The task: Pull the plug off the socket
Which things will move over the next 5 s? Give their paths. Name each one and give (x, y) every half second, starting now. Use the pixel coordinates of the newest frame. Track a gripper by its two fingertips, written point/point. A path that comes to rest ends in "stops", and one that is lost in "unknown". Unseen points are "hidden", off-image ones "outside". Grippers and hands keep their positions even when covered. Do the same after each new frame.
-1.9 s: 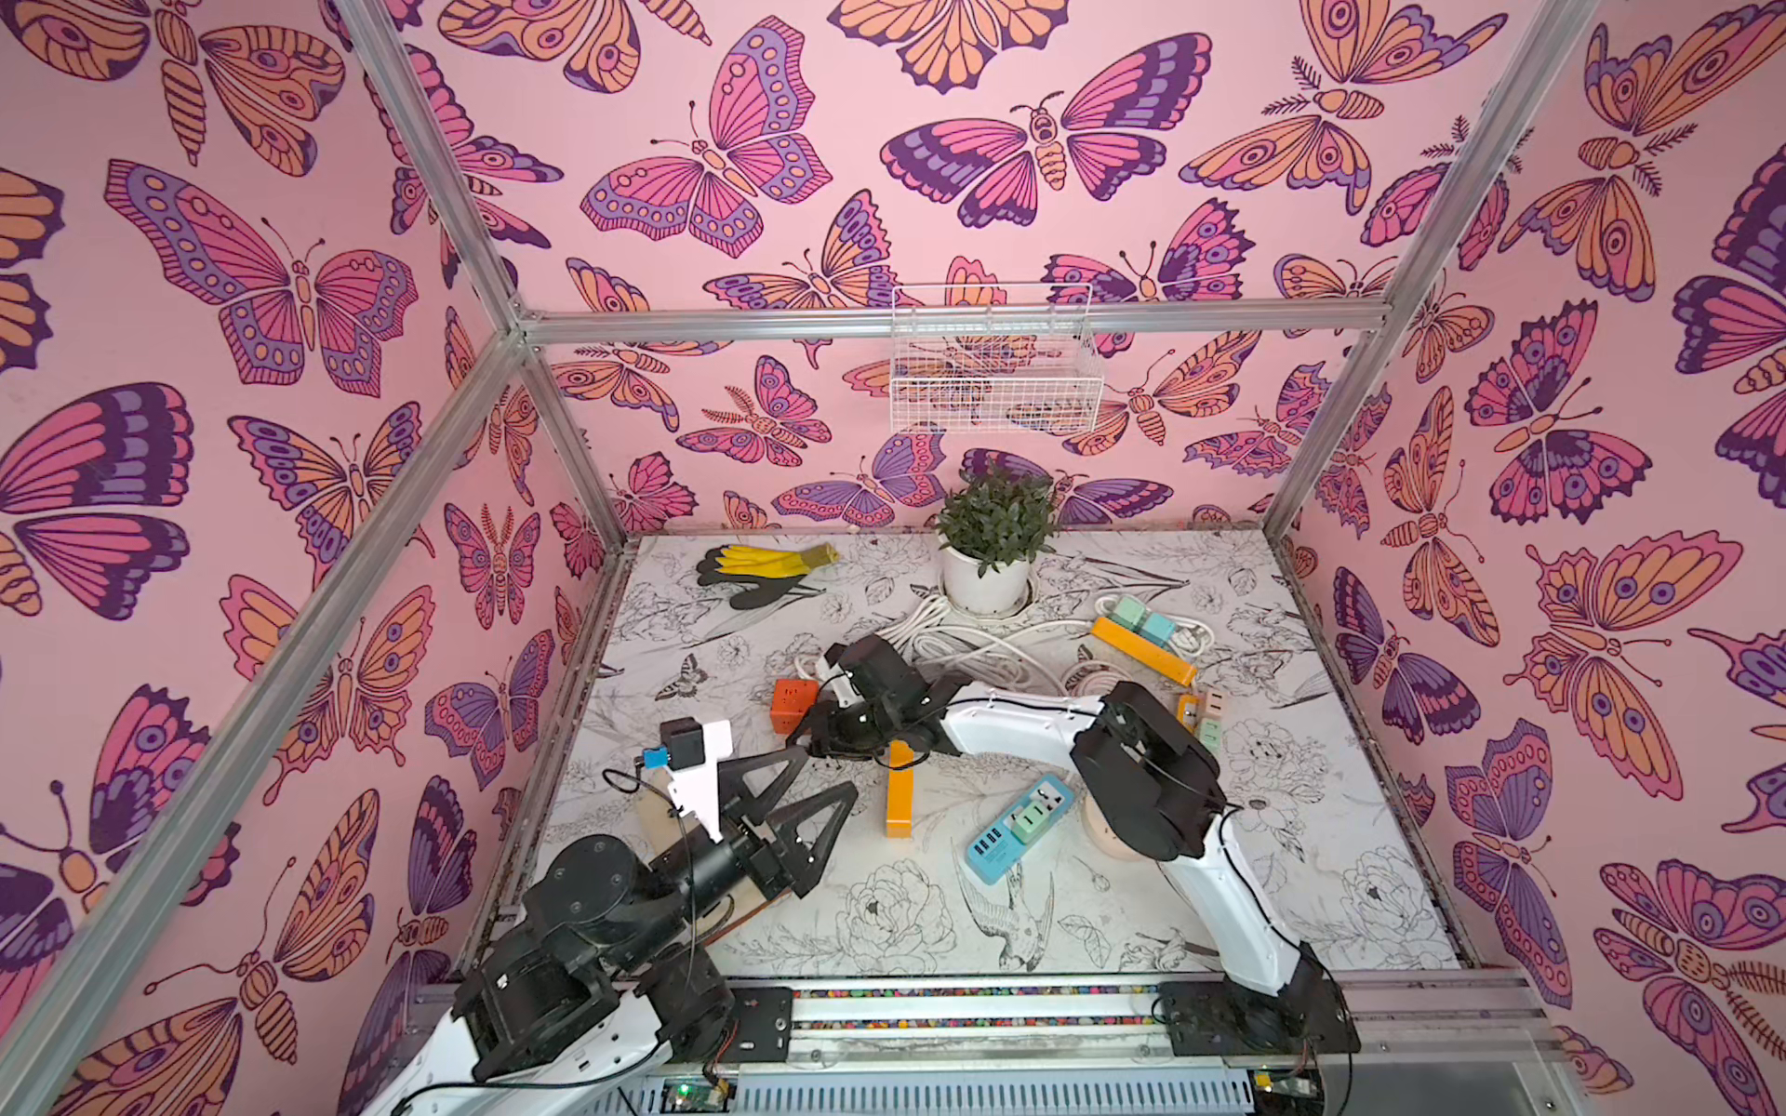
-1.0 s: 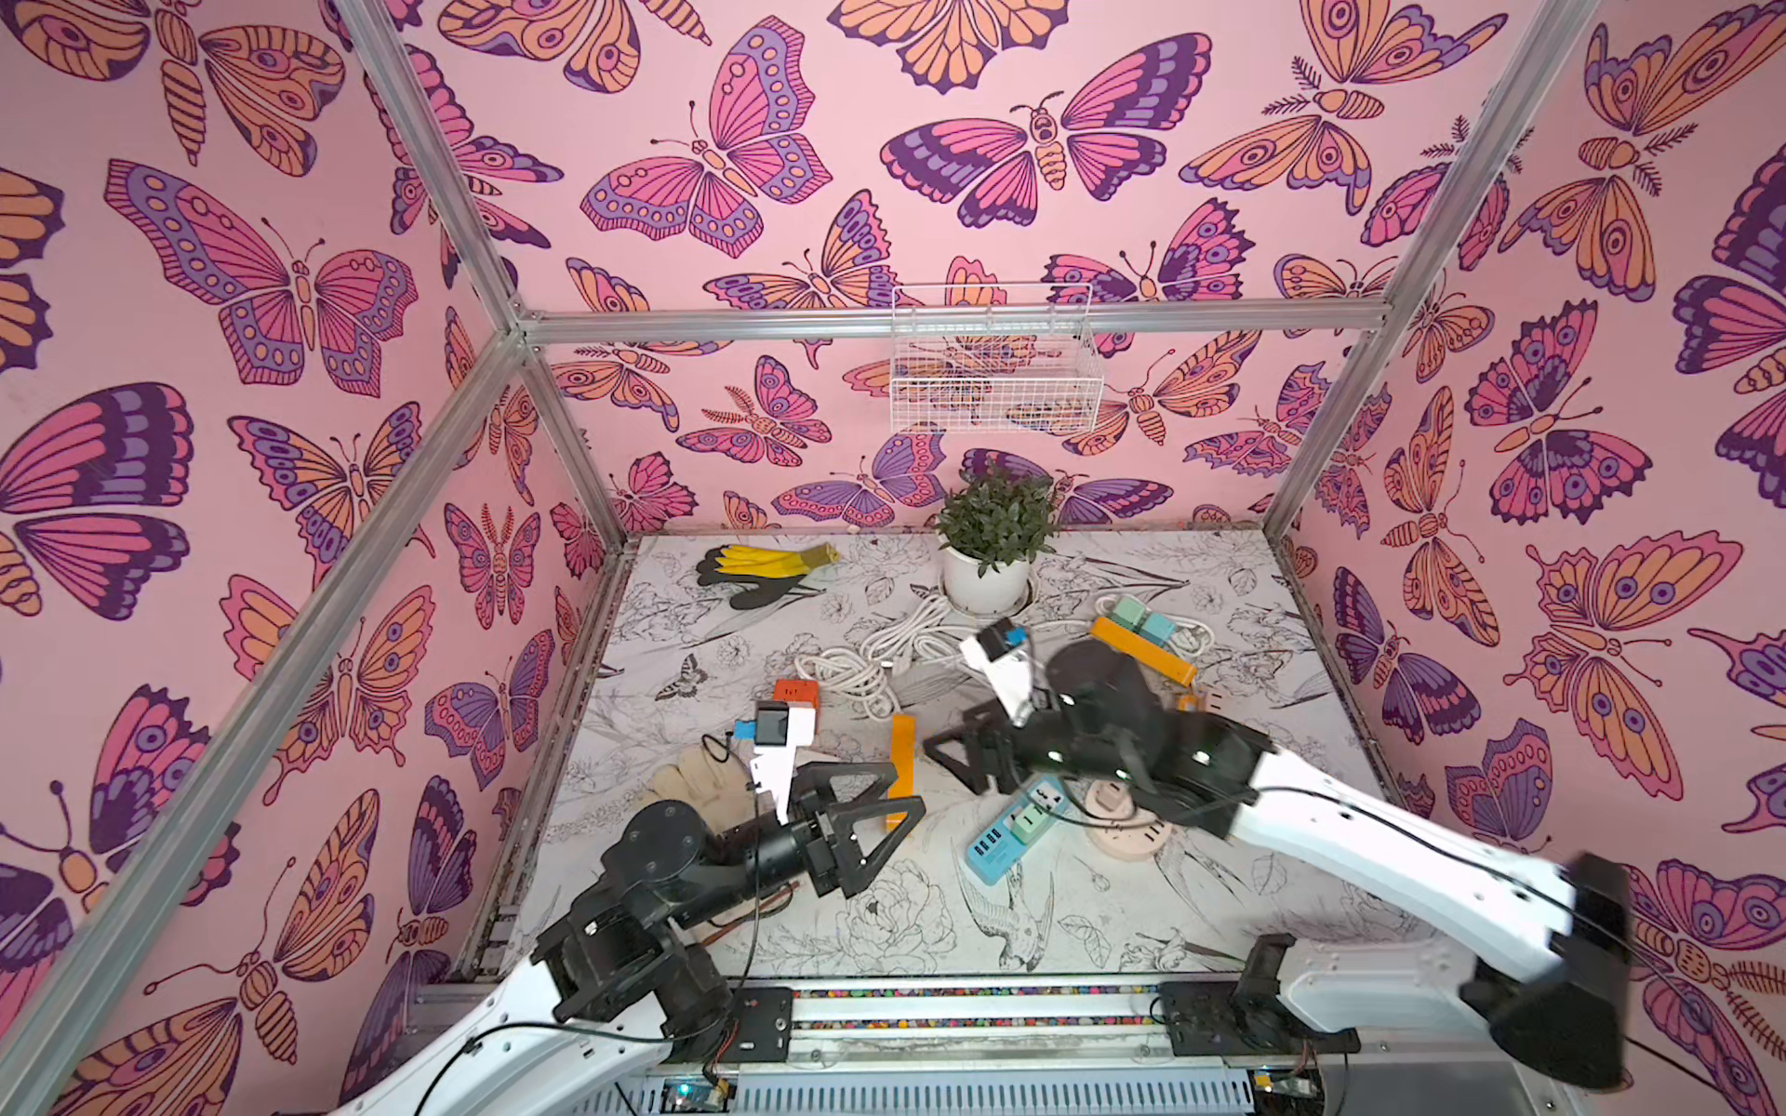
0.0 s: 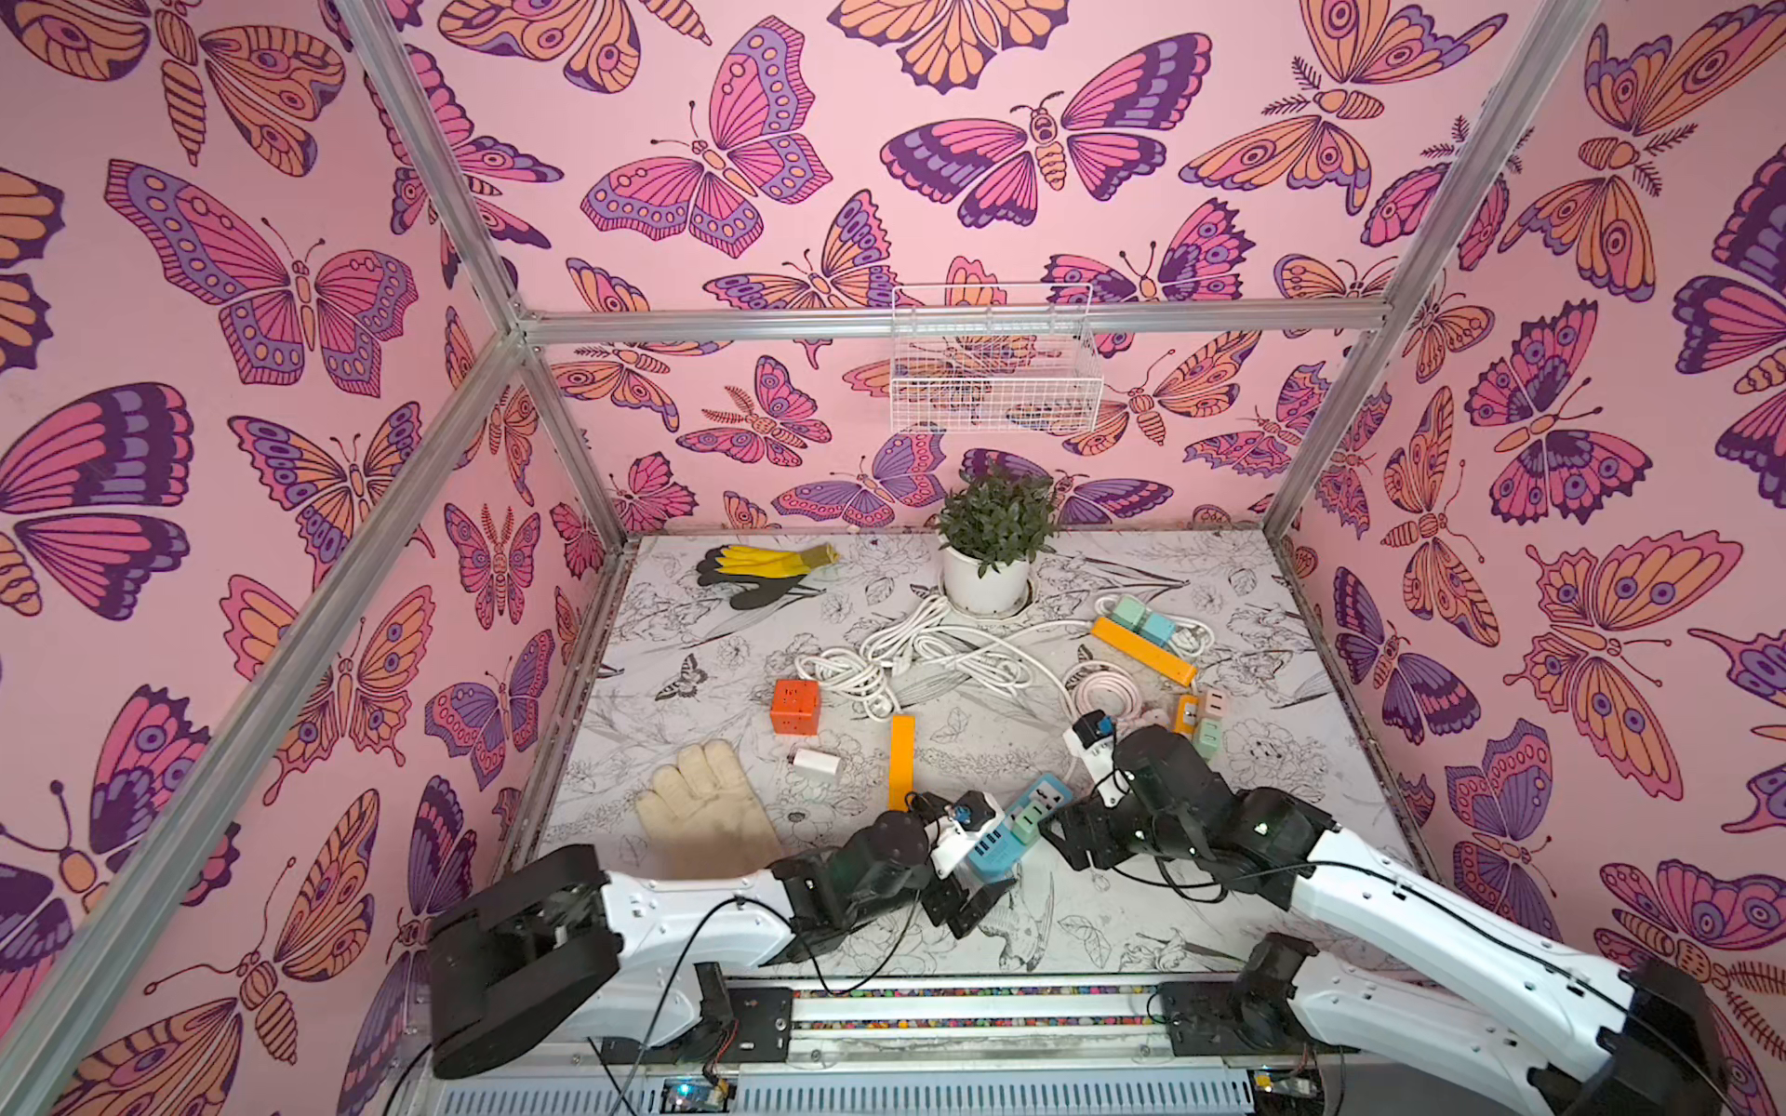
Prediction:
robot's right gripper: (1040, 827)/(1088, 805) (1026, 828)/(1072, 806) (1017, 829)/(1062, 806) (1003, 834)/(1042, 810) (1017, 832)/(1044, 816) (1022, 833)/(1050, 820) (1013, 826)/(1043, 813) (1006, 827)/(1036, 814) (1015, 840)/(1043, 826) (1028, 827)/(1057, 816) (1014, 818)/(1044, 805)

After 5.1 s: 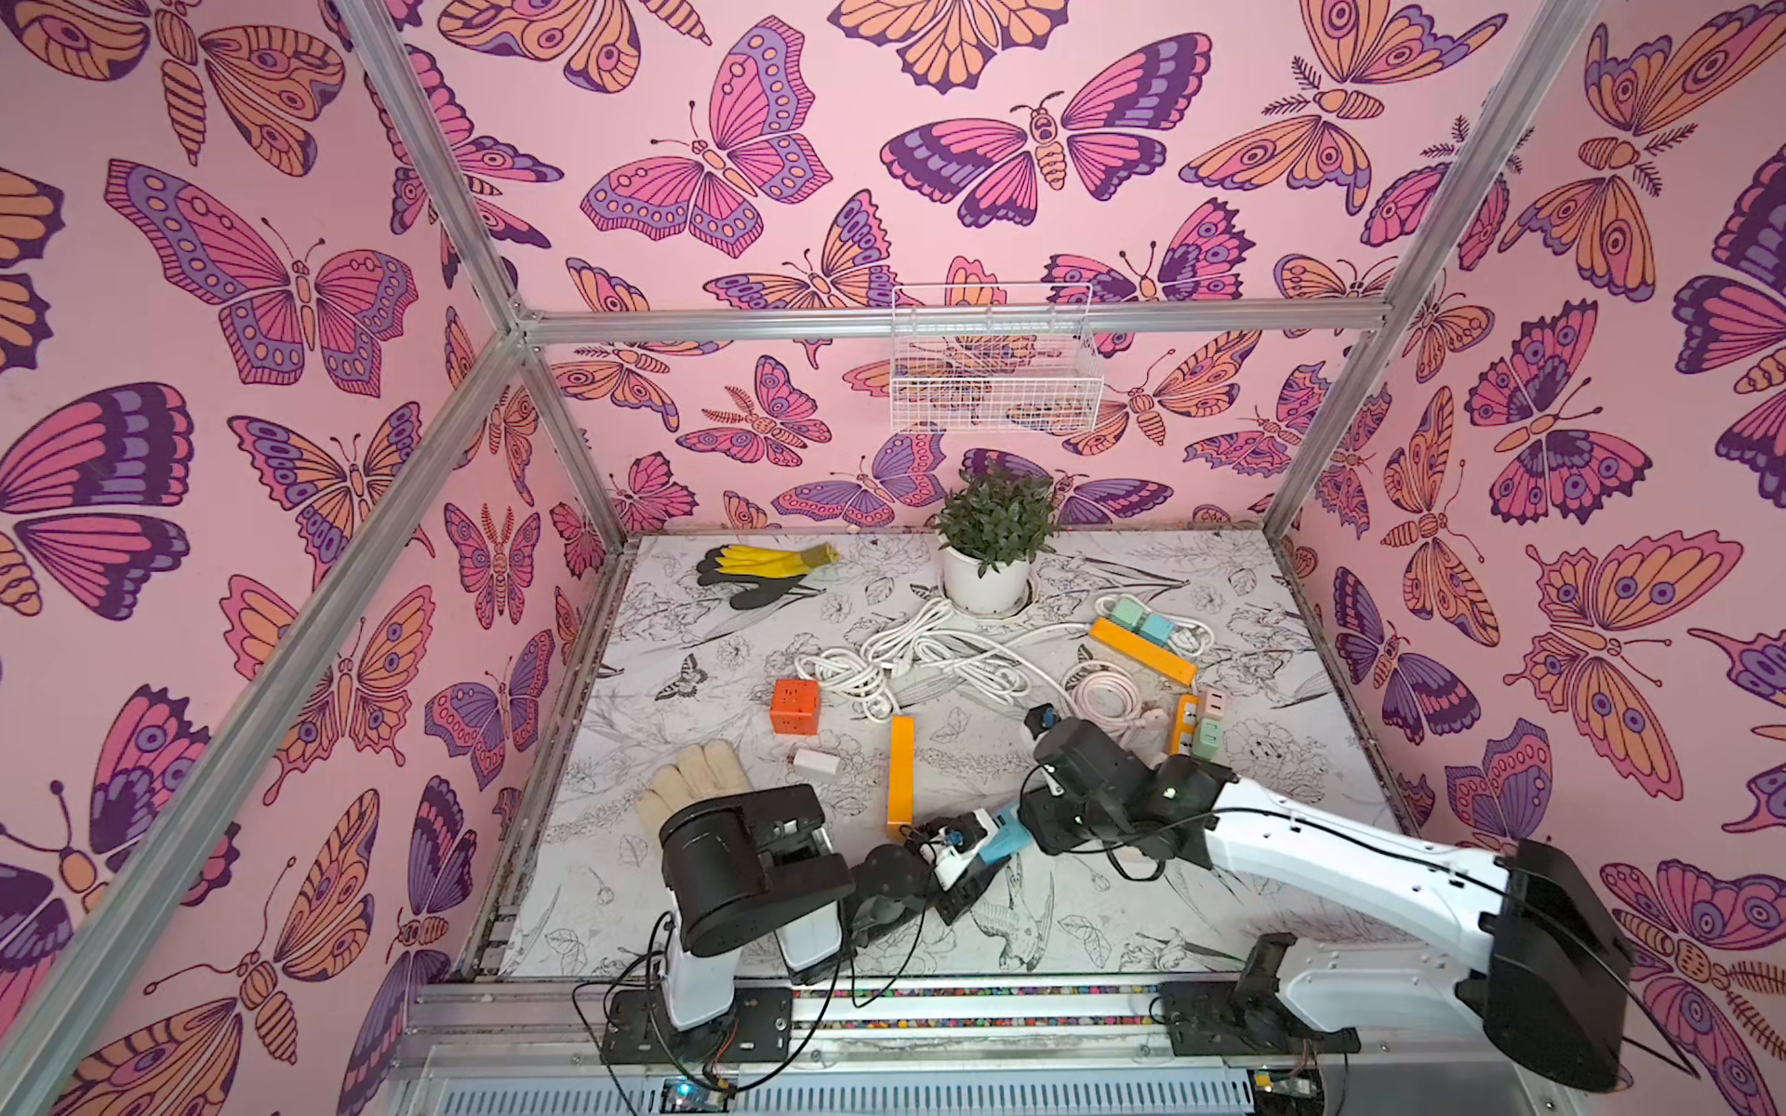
green plug: hidden hidden hidden (1077, 764) (915, 742) (834, 711) (823, 753) stops
robot's left gripper: (983, 825)/(1007, 861) (978, 838)/(1001, 874) (963, 819)/(1006, 879) (924, 747)/(980, 793) (836, 761)/(897, 785) (828, 774)/(883, 798) (833, 778)/(887, 803) (900, 798)/(942, 828) (1034, 825)/(1094, 875) (1087, 786)/(1146, 829) (1092, 785)/(1145, 825)
robot's right gripper: (1022, 814)/(1051, 802) (1010, 824)/(1039, 810) (1093, 774)/(1124, 767) (1073, 757)/(1098, 756) (910, 733)/(930, 734) (826, 701)/(847, 705) (802, 730)/(840, 730) (977, 736)/(1020, 714) (1161, 761)/(1215, 768) (1191, 774)/(1227, 814) (1177, 790)/(1198, 833)

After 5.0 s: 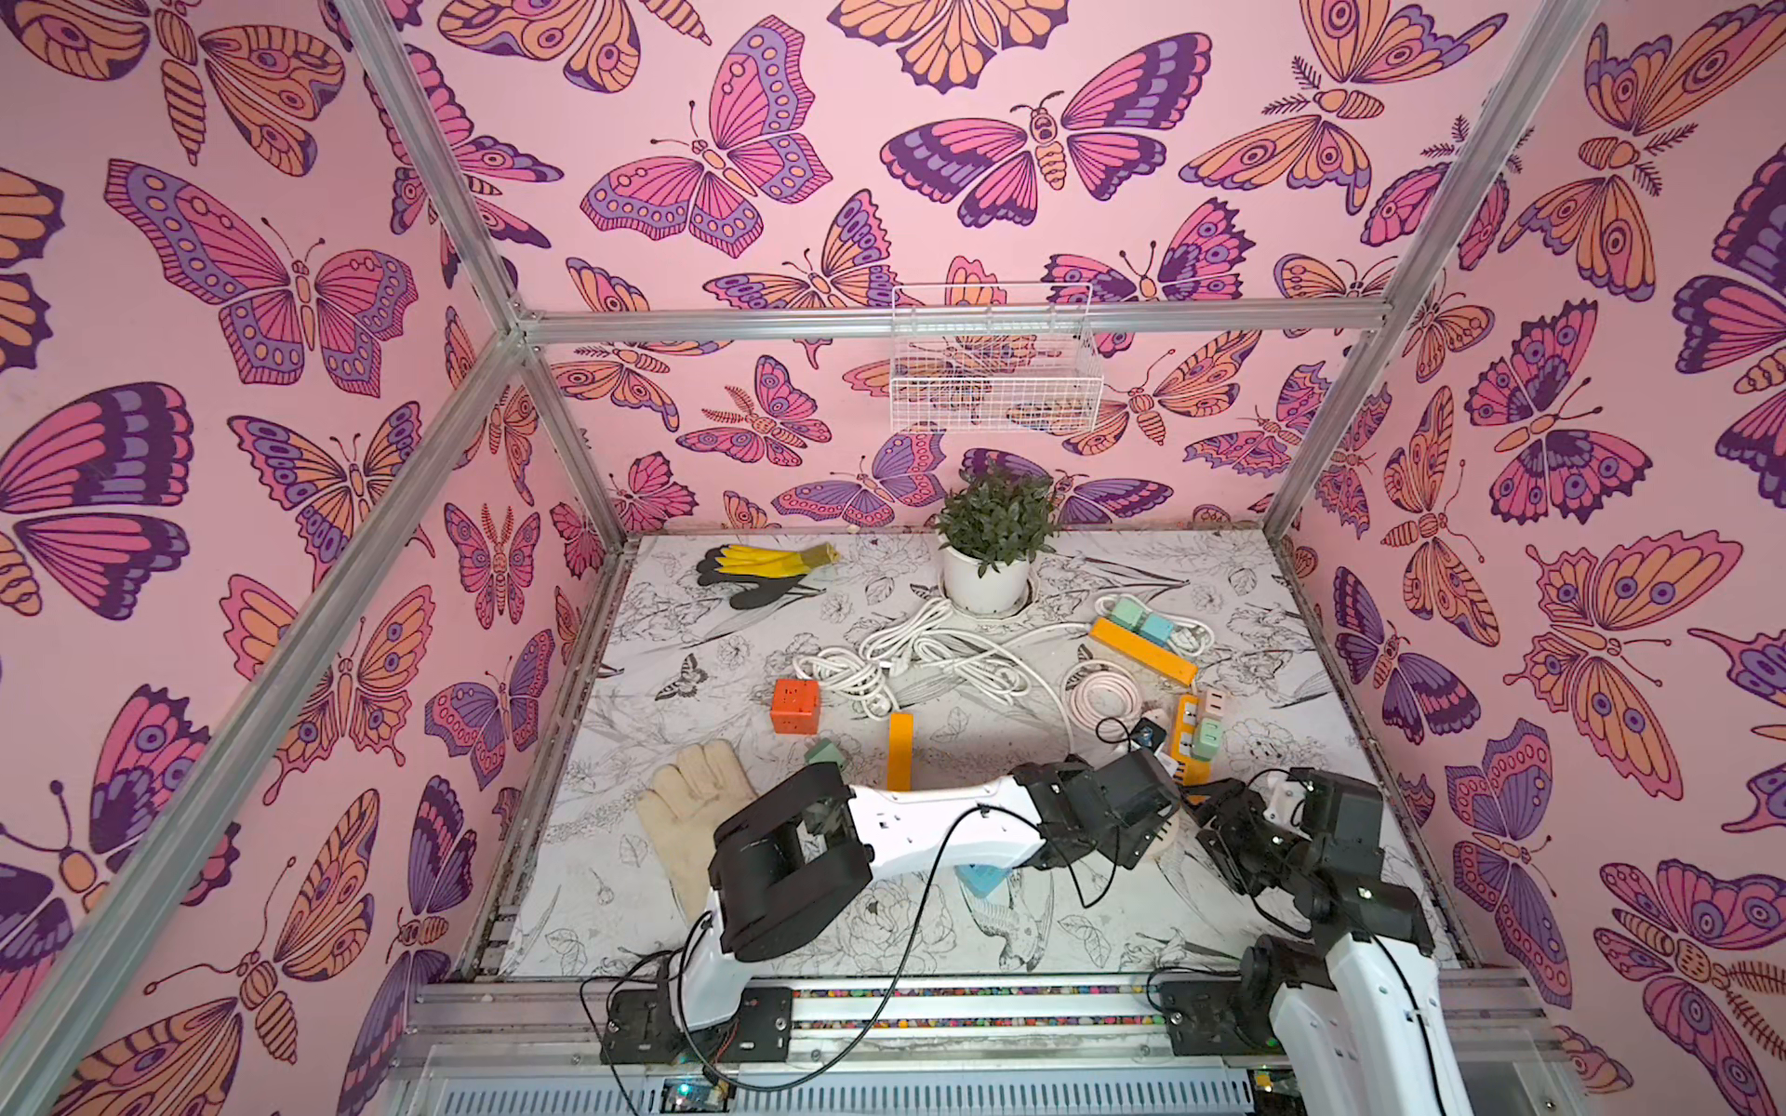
round pink socket: (1133, 817) (1133, 817) (1133, 817) (1133, 817) (1133, 817) (1130, 817) (1116, 815) (1105, 809) stops
robot's left gripper: (1092, 785)/(1145, 825) (1083, 780)/(1137, 818) (1084, 775)/(1138, 811) (1092, 765)/(1147, 799) (1104, 778)/(1140, 800) (1109, 789)/(1129, 802) (1090, 786)/(1109, 800) (1076, 782)/(1096, 795) stops
robot's right gripper: (1177, 790)/(1198, 833) (1178, 791)/(1200, 834) (1176, 798)/(1198, 842) (1167, 804)/(1189, 848) (1162, 810)/(1182, 850) (1157, 810)/(1171, 840) (1129, 823)/(1142, 843) (1122, 817)/(1132, 833) stops

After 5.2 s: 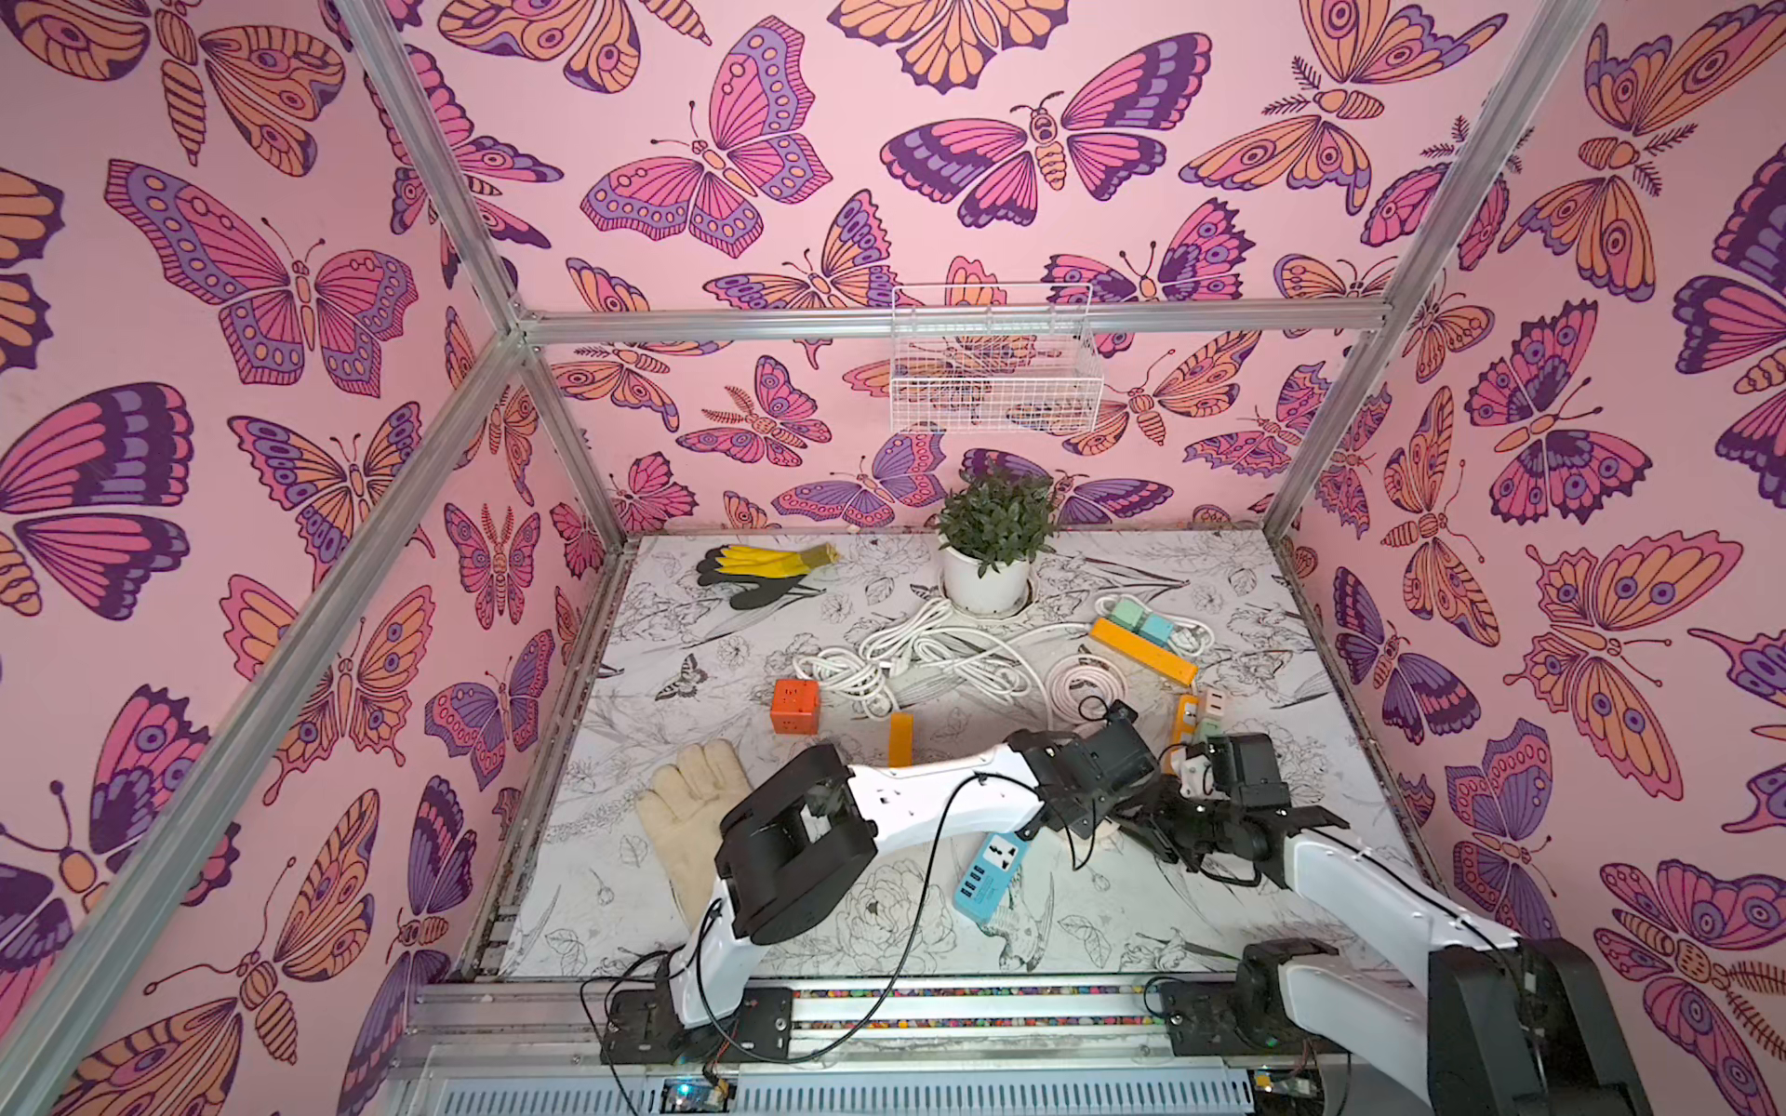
round pink socket: (1094, 806) (1080, 809) (1091, 834) stops
pink plug: hidden hidden hidden hidden hidden hidden (952, 753) hidden hidden (837, 845) (837, 845)
robot's left gripper: (1068, 780)/(1086, 796) (1053, 788)/(1074, 798) (1065, 811)/(1086, 822) (1062, 810)/(1083, 820) (1066, 810)/(1087, 821) (1096, 806)/(1115, 821) (980, 760)/(1001, 771) (821, 787)/(844, 787) (825, 791)/(853, 791) (831, 778)/(870, 778) (986, 842)/(1029, 902)
robot's right gripper: (1110, 814)/(1122, 828) (1108, 812)/(1119, 826) (1125, 817)/(1142, 833) (1113, 834)/(1123, 847) (1092, 833)/(1093, 835) (1092, 827)/(1093, 829) (1093, 820)/(1108, 834) (1099, 777)/(1112, 783) (1099, 781)/(1113, 786) (1104, 782)/(1123, 787) (1115, 796)/(1142, 804)

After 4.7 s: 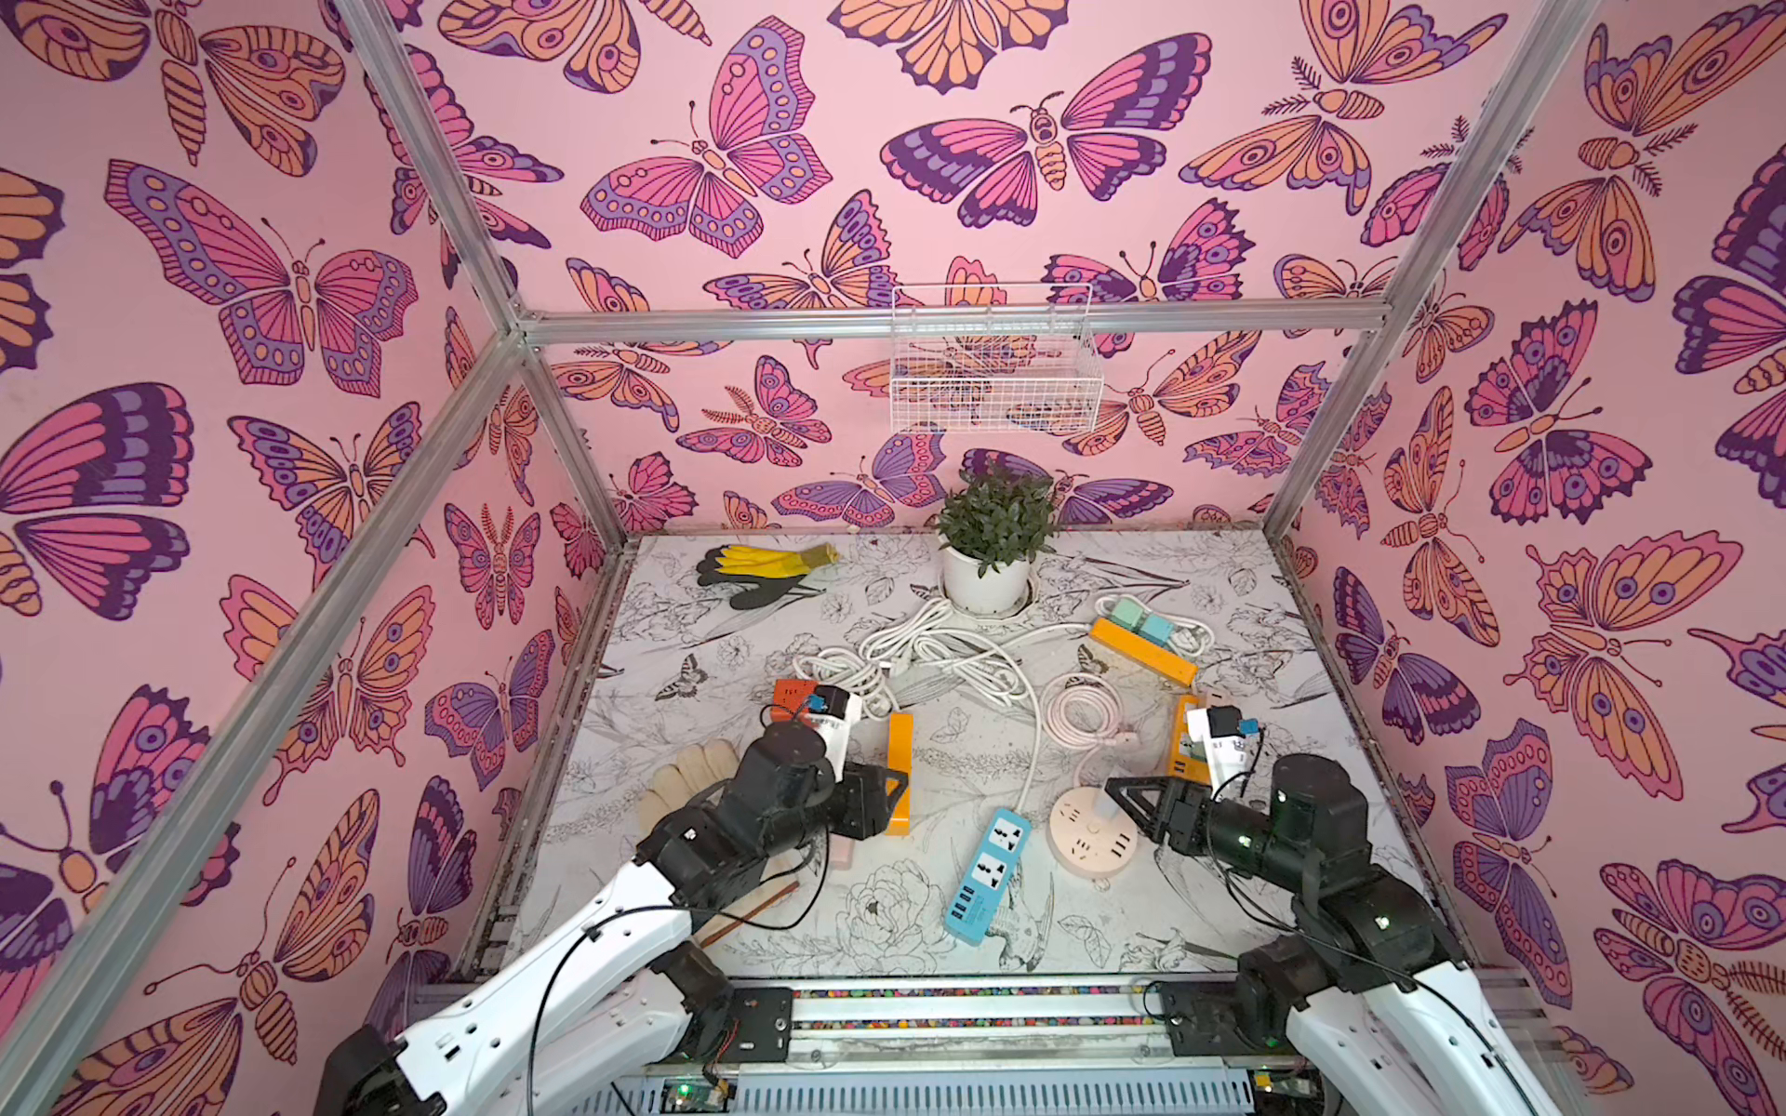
round pink socket: (1091, 831) (1091, 831) (1091, 831) (1091, 831) (1093, 831) (1096, 833) (1099, 838) (1097, 824) (1071, 805) (1061, 798) (1053, 793)
white plug: (1113, 787) (1112, 789) (1111, 790) (1111, 794) (1109, 797) (1110, 798) (1109, 800) (1108, 785) (1084, 766) (1077, 761) (1072, 756)
robot's left gripper: (870, 773)/(907, 780) (1015, 841)/(1055, 920) (1054, 814)/(1091, 891) (1019, 791)/(1072, 836) (1014, 795)/(1067, 827) (1018, 793)/(1071, 821) (1020, 791)/(1071, 817) (1012, 798)/(1056, 816) (1040, 805)/(1069, 812) (1040, 798)/(1053, 797) (1035, 788)/(1047, 786)
robot's right gripper: (1107, 783)/(1128, 787) (1122, 788)/(1152, 799) (1117, 778)/(1151, 789) (1109, 778)/(1151, 805) (1106, 773)/(1137, 792) (1105, 782)/(1128, 794) (1094, 789)/(1119, 798) (1098, 772)/(1122, 779) (1078, 750)/(1099, 756) stops

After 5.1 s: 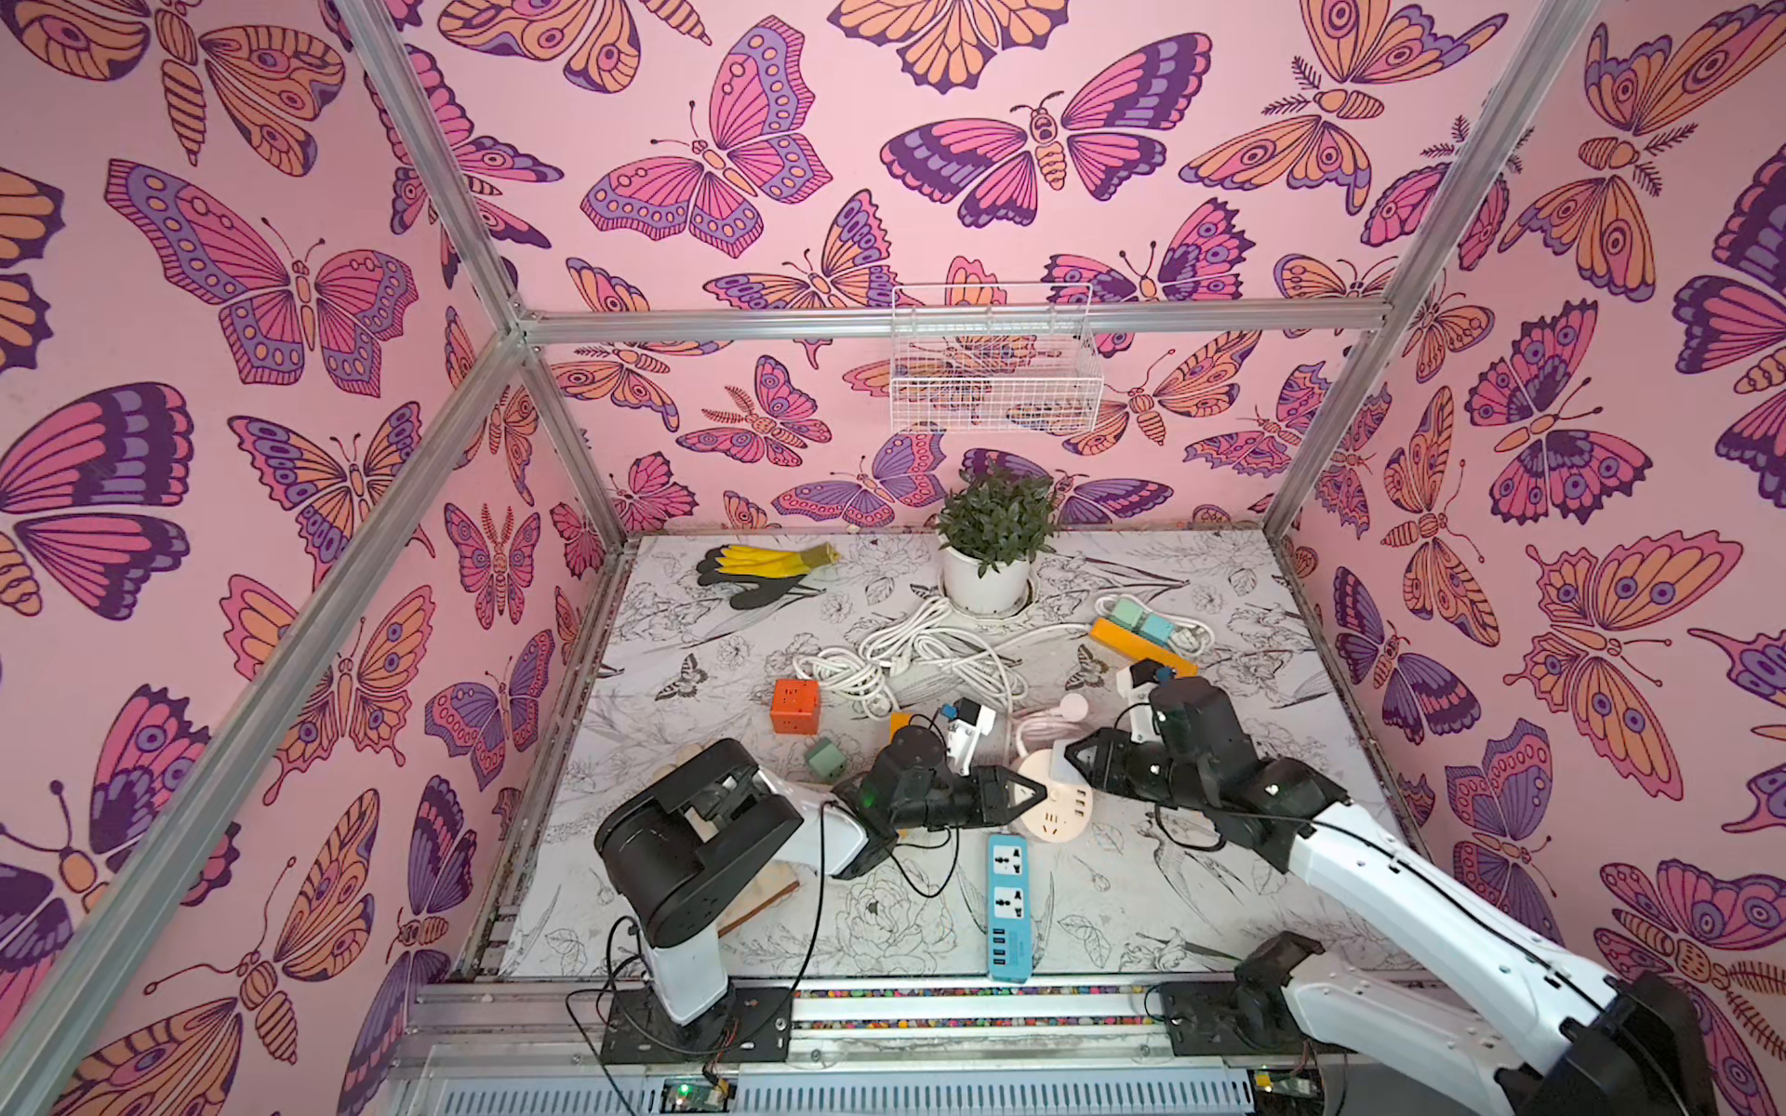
round pink socket: (1049, 798) (1046, 784) (1049, 787) (1072, 809) (1080, 862) stops
white plug: (1069, 762) (1075, 749) (1101, 770) (1136, 751) (1077, 759) (896, 756) (857, 765) (859, 768) hidden (860, 770) (860, 770)
robot's left gripper: (1033, 794)/(1046, 792) (1026, 786)/(1040, 783) (1033, 783)/(1047, 781) (1027, 780)/(1063, 786) (904, 738)/(964, 773) (807, 751)/(872, 773) (787, 764)/(853, 783) (790, 768)/(854, 784) (868, 782)/(916, 805) (965, 823)/(1013, 853) (963, 808)/(1011, 839)
robot's right gripper: (1065, 752)/(1085, 758) (1084, 719)/(1104, 726) (1103, 755)/(1120, 758) (1136, 740)/(1154, 744) (1082, 751)/(1093, 755) (895, 748)/(910, 750) (845, 761)/(865, 760) (830, 772)/(866, 763) (1056, 734)/(1121, 719) (1180, 775)/(1247, 816) (1162, 774)/(1210, 795)

